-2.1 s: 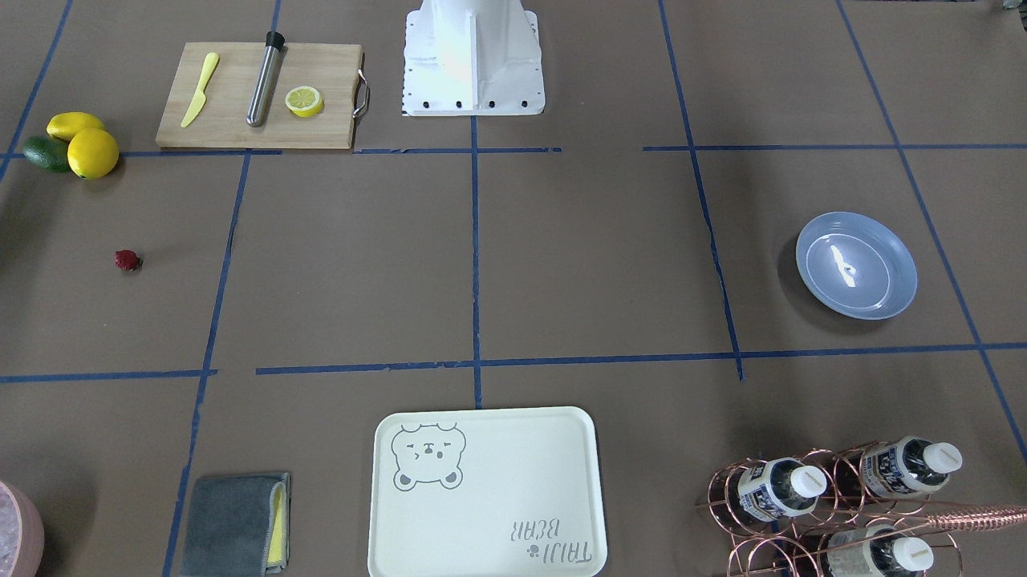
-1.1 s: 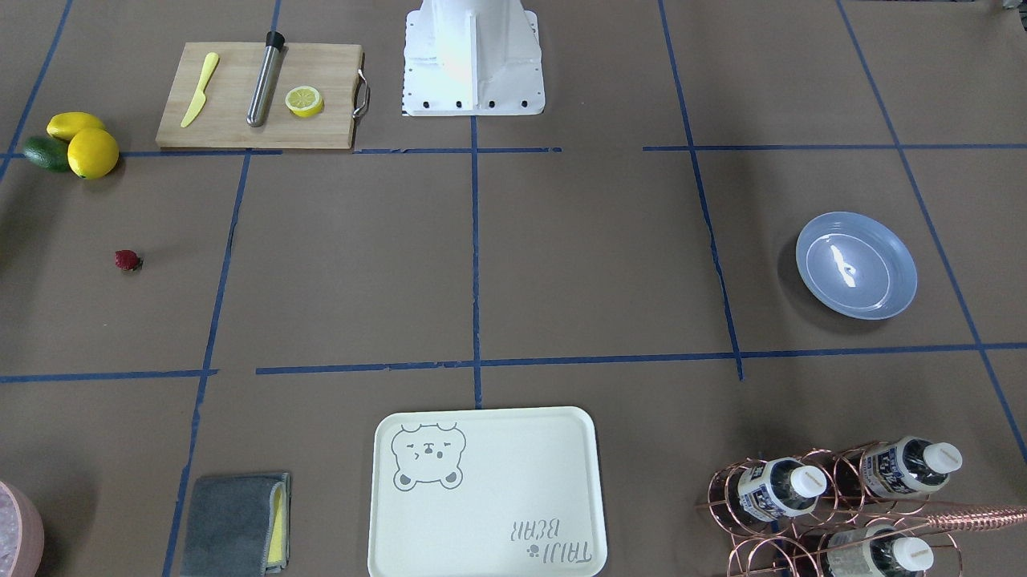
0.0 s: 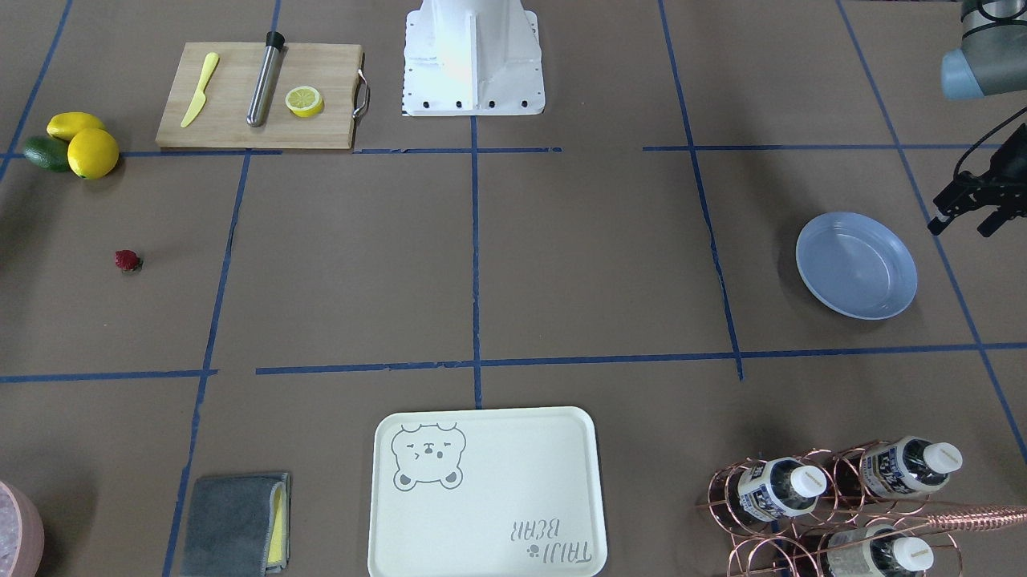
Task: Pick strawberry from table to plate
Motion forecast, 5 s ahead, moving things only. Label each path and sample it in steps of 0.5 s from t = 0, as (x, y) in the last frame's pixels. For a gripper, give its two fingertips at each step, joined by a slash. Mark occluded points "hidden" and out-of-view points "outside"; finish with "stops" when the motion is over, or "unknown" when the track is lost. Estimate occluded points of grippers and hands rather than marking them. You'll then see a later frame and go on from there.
blue plate: (857, 264) (857, 264) (857, 264) (857, 265) (855, 268) (826, 256) (798, 244) (703, 248) (593, 254) (485, 261) (478, 255)
robot's left gripper: (981, 234)/(934, 232) (955, 250)/(910, 252) (940, 265)/(896, 267) (925, 268)/(893, 269) (906, 268)/(904, 268) (882, 229)/(880, 229) (864, 238)/(862, 238) (732, 259)/(730, 259) (599, 264)/(597, 265) (543, 245)/(541, 246) (531, 236)/(529, 236)
robot's right gripper: outside outside outside outside outside outside outside outside (36, 265)/outside (89, 264)/(34, 267) (114, 261)/(58, 264)

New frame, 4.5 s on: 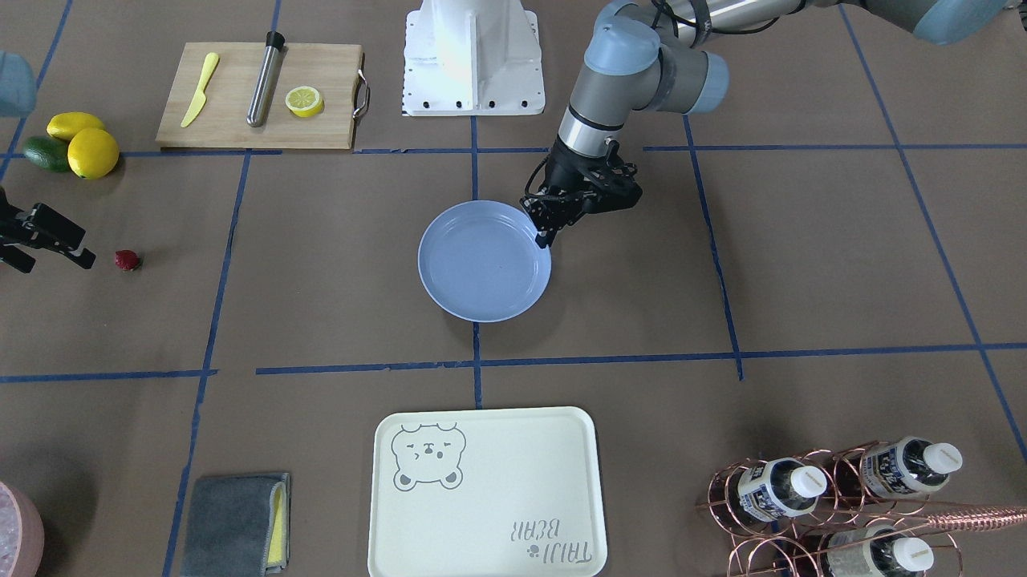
red strawberry: (127, 260) (127, 260) (127, 260) (127, 260) (127, 260) (127, 260) (127, 259) (127, 254) (142, 251) (203, 246) (320, 234)
robot's left gripper: (543, 245)/(541, 246) (531, 236)/(529, 236) (534, 219)/(511, 221) (573, 222)/(524, 224) (592, 225)/(542, 227) (598, 225)/(548, 228) (597, 224)/(547, 227) (597, 225)/(547, 227) (616, 232)/(566, 235) (703, 247)/(649, 249) (882, 258)/(816, 252)
robot's right gripper: (89, 264)/(34, 268) (114, 261)/(58, 264) (122, 262)/(66, 266) (140, 259)/(84, 261) (149, 261)/(94, 262) (160, 263)/(105, 266) (155, 263)/(109, 265) (141, 265)/(122, 266) (149, 252)/(129, 254) (204, 258)/(184, 261) (326, 245)/(305, 248)

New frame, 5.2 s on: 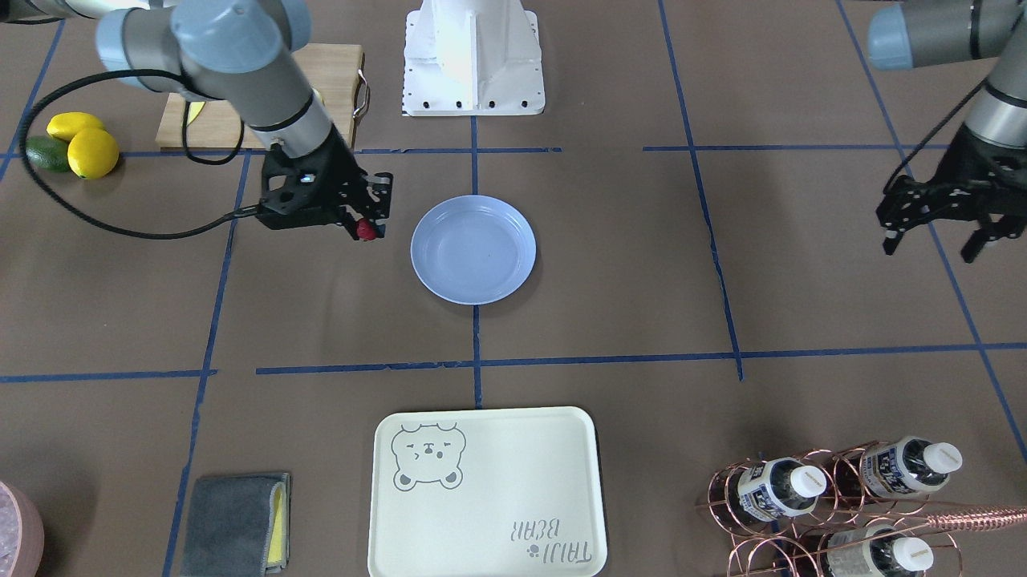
red strawberry: (367, 229) (446, 239) (465, 252) (470, 258) stops
robot's left gripper: (963, 259)/(890, 251) outside/(1011, 251) outside outside outside outside/(1012, 247) outside outside outside stops
robot's right gripper: (382, 236)/(361, 238) (460, 247)/(440, 248) (476, 258)/(457, 259) (484, 260)/(463, 261) (500, 252)/(450, 256) (428, 223)/(363, 225) (219, 219)/(142, 229) outside outside outside outside

